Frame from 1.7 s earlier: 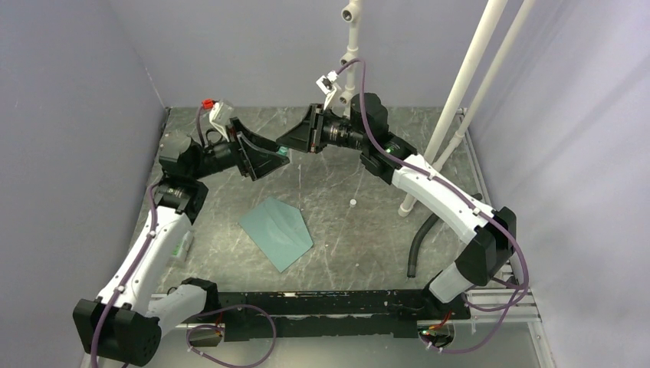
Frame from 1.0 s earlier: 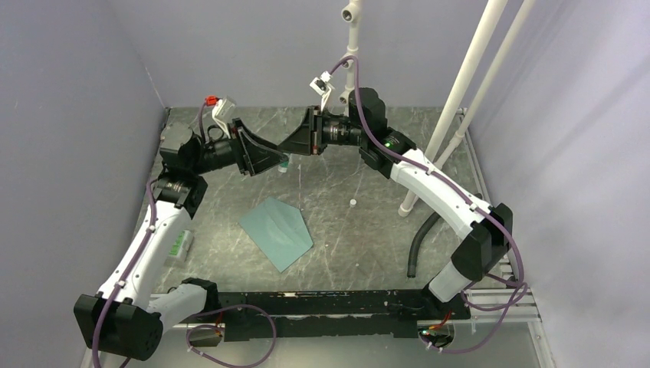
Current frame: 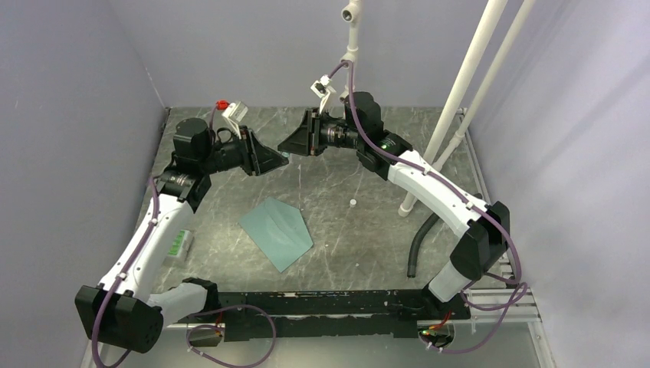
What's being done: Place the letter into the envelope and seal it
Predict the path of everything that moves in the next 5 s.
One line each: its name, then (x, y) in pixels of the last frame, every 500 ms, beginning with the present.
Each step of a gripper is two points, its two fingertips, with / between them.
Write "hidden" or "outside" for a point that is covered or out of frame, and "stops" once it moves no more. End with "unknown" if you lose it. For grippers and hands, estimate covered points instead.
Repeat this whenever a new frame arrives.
green and white glue stick: (284, 160) (286, 159) (275, 140) (267, 128) (267, 127) (266, 126) (269, 132) (280, 129) (282, 130) (281, 130) (278, 125)
robot's left gripper: (283, 156)/(287, 159) (290, 156)/(291, 157) (273, 134)/(275, 134) (272, 133)/(273, 132) (270, 131)/(271, 130) (268, 130)/(273, 129) (272, 128)/(278, 128) (280, 133)/(283, 136) (283, 129)/(286, 132) (286, 127)/(286, 127) (279, 117)/(279, 117)
robot's right gripper: (278, 147)/(281, 146) (278, 145)/(281, 143) (288, 152)/(303, 144) (267, 147)/(281, 139) (264, 143)/(272, 139) (268, 142)/(269, 140) (272, 150)/(273, 148) (282, 144)/(284, 143) (283, 149)/(284, 147) (283, 148)/(284, 147) (286, 137)/(289, 134)

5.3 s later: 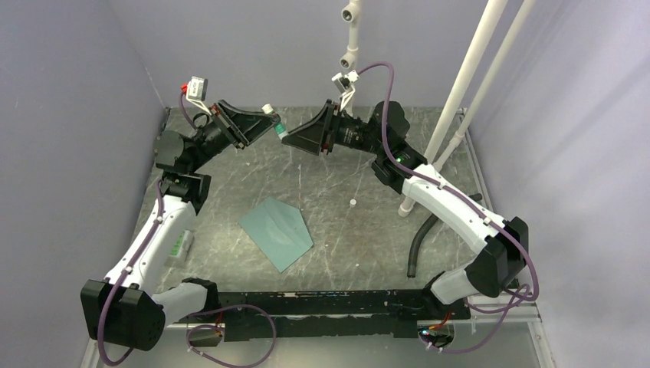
green and white glue stick: (275, 121) (269, 121) (262, 122) (262, 123) (266, 121) (266, 120) (265, 119) (261, 118) stops
robot's left gripper: (278, 116)/(278, 116) (275, 113)/(275, 113) (263, 118)/(264, 121) (260, 116)/(260, 117) (266, 118)/(266, 118) (266, 117)/(266, 118) (266, 117)/(266, 118) (264, 113)/(265, 114) (267, 114)/(267, 114) (268, 118)/(268, 121) (265, 114)/(265, 116)
robot's right gripper: (282, 138)/(285, 135) (280, 131)/(280, 131) (280, 122)/(277, 125) (283, 133)/(290, 121) (274, 145)/(284, 122) (275, 135)/(281, 121) (271, 132)/(277, 119) (269, 127)/(271, 123) (263, 130)/(266, 127) (267, 133)/(267, 132) (290, 122)/(293, 112)

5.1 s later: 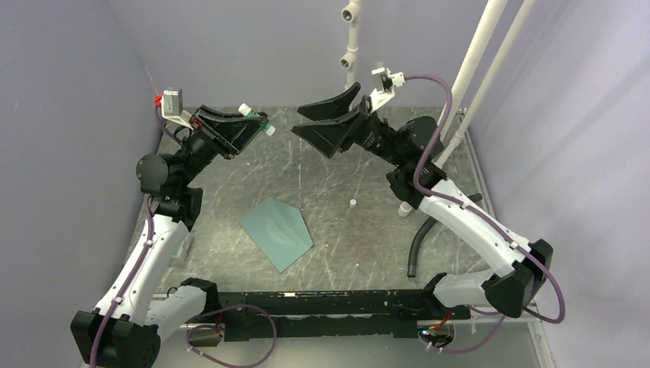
green and white glue stick: (257, 119) (257, 119) (258, 123) (261, 132) (252, 131) (249, 124) (253, 126) (258, 133) (261, 138) (260, 136) (259, 127)
robot's left gripper: (265, 114)/(265, 116) (265, 115)/(265, 116) (263, 114)/(264, 116) (273, 133)/(274, 137) (261, 124)/(262, 128) (258, 116)/(259, 118) (259, 117)/(260, 118) (259, 117)/(259, 119) (271, 137)/(272, 140) (270, 134)/(271, 139) (261, 123)/(262, 125)
robot's right gripper: (292, 126)/(297, 109) (267, 138)/(277, 121) (262, 129)/(266, 122) (273, 147)/(273, 142) (273, 148)/(278, 128) (259, 150)/(274, 126) (260, 136)/(271, 120) (260, 132)/(262, 130) (271, 154)/(271, 151) (269, 149)/(267, 149) (278, 146)/(282, 129)

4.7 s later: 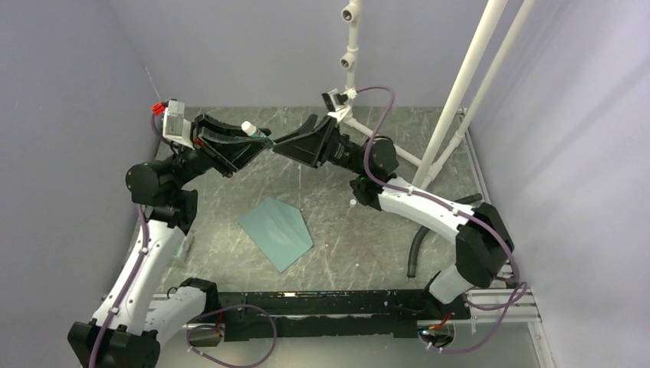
green and white glue stick: (259, 135) (259, 121) (260, 119) (261, 116) (264, 117) (267, 121) (269, 124) (268, 123) (267, 123) (265, 118) (292, 116)
robot's left gripper: (269, 132)/(269, 136) (267, 117)/(267, 117) (271, 119)/(270, 117) (271, 118)/(270, 116) (269, 120)/(267, 110) (270, 121)/(269, 119) (269, 122)/(269, 120) (269, 121)/(268, 118) (268, 121)/(267, 118) (267, 119)/(265, 116) (254, 146)/(264, 140)
robot's right gripper: (273, 146)/(268, 143) (269, 148)/(282, 123) (262, 136)/(276, 118) (264, 127)/(270, 120) (269, 125)/(272, 121) (273, 130)/(277, 124) (271, 136)/(280, 122) (263, 135)/(275, 118) (261, 128)/(272, 114) (261, 122)/(266, 115) (288, 111)/(294, 107)

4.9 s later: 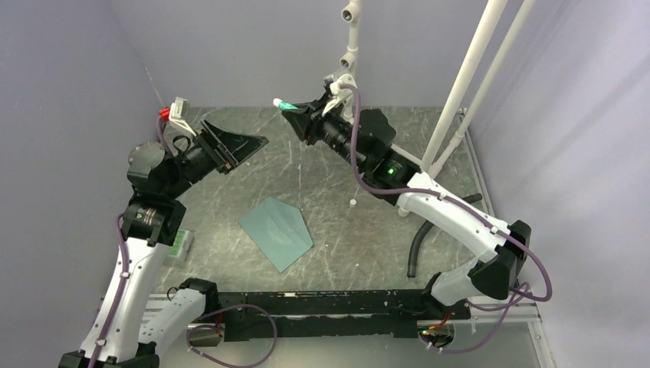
green and white glue stick: (291, 108) (294, 179) hidden hidden hidden hidden hidden hidden (283, 219) (277, 206) (269, 195)
robot's left gripper: (258, 143)/(265, 137) (253, 176)/(260, 172) (261, 214)/(262, 213) (261, 226)/(261, 226) (262, 226)/(262, 226) (260, 226)/(260, 226) (260, 226)/(260, 226) (261, 226)/(261, 226) (262, 226)/(262, 224) (261, 201)/(267, 183) (265, 195)/(267, 183)
robot's right gripper: (285, 109)/(291, 106) (293, 182)/(298, 179) (278, 228)/(282, 224) (278, 229)/(282, 225) (279, 233)/(283, 229) (275, 228)/(279, 224) (270, 224)/(274, 220) (289, 242)/(293, 238) (281, 232)/(285, 228) (283, 205)/(286, 201) (272, 201)/(274, 197)

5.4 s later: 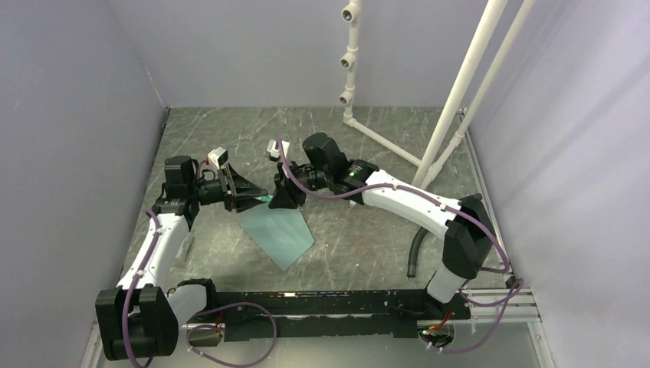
green and white glue stick: (265, 199) (264, 198) (256, 174) (261, 159) (258, 158) (258, 157) (256, 155) (259, 157) (282, 159) hidden hidden
robot's left gripper: (266, 199)/(267, 192) (266, 196)/(266, 193) (263, 171)/(262, 167) (258, 159)/(255, 155) (258, 157)/(255, 153) (258, 156)/(255, 152) (258, 155)/(255, 151) (263, 162)/(252, 145) (258, 185)/(262, 167) (257, 217)/(257, 217) (256, 223)/(256, 223)
robot's right gripper: (270, 204)/(271, 199) (269, 204)/(271, 197) (262, 172)/(268, 156) (254, 164)/(259, 150) (253, 166)/(255, 154) (253, 164)/(254, 155) (251, 160)/(252, 154) (252, 162)/(253, 158) (274, 157)/(279, 156) (275, 215)/(280, 212) (275, 224)/(280, 220)

